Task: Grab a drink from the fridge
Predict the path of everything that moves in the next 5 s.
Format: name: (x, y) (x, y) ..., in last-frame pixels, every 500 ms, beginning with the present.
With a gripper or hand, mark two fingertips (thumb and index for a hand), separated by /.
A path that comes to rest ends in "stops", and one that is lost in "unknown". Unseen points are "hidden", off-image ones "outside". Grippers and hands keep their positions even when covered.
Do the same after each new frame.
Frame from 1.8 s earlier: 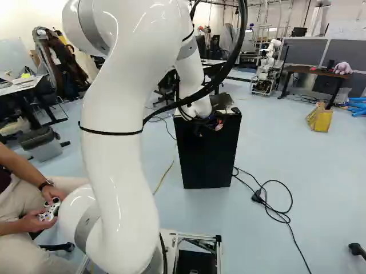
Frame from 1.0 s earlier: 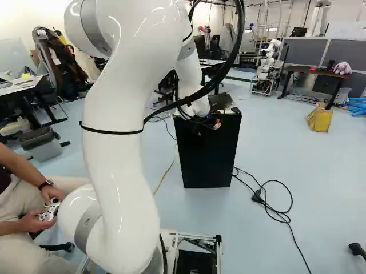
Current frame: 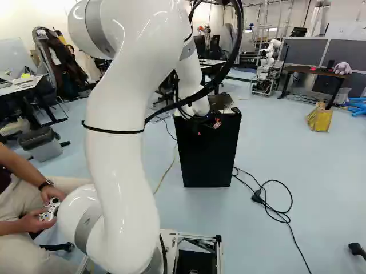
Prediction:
gripper: (193, 127)/(213, 127) (192, 128)/(212, 129) (190, 128)/(211, 129) (187, 124)/(210, 125) (186, 117)/(209, 118) (185, 111)/(209, 111) (186, 109)/(209, 110) (187, 106)/(209, 107) (188, 105)/(209, 105) stops

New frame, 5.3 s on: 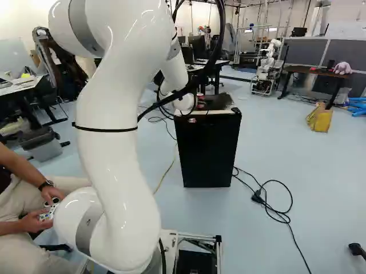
gripper: (190, 102)/(209, 102) (191, 101)/(209, 101) (191, 100)/(209, 101) (192, 100)/(209, 101) (192, 101)/(209, 101) (192, 101)/(209, 101) (193, 101)/(208, 101) (196, 100)/(204, 100) (195, 96)/(204, 96) (195, 94)/(203, 94) (193, 93)/(202, 93)
hand on the left: (48, 210)/(53, 221) (48, 210)/(53, 221) (47, 211)/(53, 221) (49, 210)/(53, 221) (49, 210)/(53, 221) (45, 214)/(52, 222) (43, 217)/(52, 222) (45, 214)/(53, 222) (44, 214)/(52, 222) (44, 217)/(51, 223) (37, 223)/(43, 226)
hand on the right: (51, 204)/(62, 201) (51, 204)/(62, 201) (51, 205)/(62, 201) (50, 204)/(62, 201) (50, 204)/(62, 201) (49, 204)/(62, 201) (49, 204)/(62, 201) (49, 204)/(62, 201) (49, 204)/(62, 201) (49, 206)/(61, 203) (43, 210)/(53, 209)

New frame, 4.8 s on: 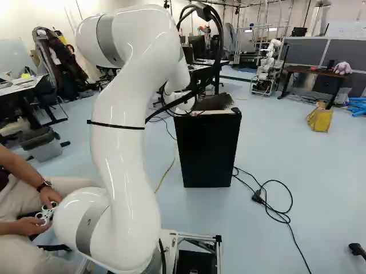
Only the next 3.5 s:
red drink can: hidden (196, 91) (193, 94) (186, 101) (179, 111) (173, 122) (170, 129) (169, 132)
gripper: (194, 93)/(203, 93) (192, 92)/(201, 92) (188, 95)/(197, 95) (181, 102)/(192, 102) (174, 112)/(185, 112) (167, 122)/(179, 122) (163, 130)/(177, 130) (162, 133)/(176, 133)
hand on the left: (44, 221)/(50, 224) (25, 226)/(32, 229) (10, 225)/(16, 230) (6, 222)/(14, 226) outside outside outside outside
hand on the right: (50, 208)/(59, 205) (34, 213)/(43, 215) (19, 215)/(26, 220) (15, 211)/(23, 218) (14, 216)/(23, 219) (14, 221)/(25, 220) outside outside

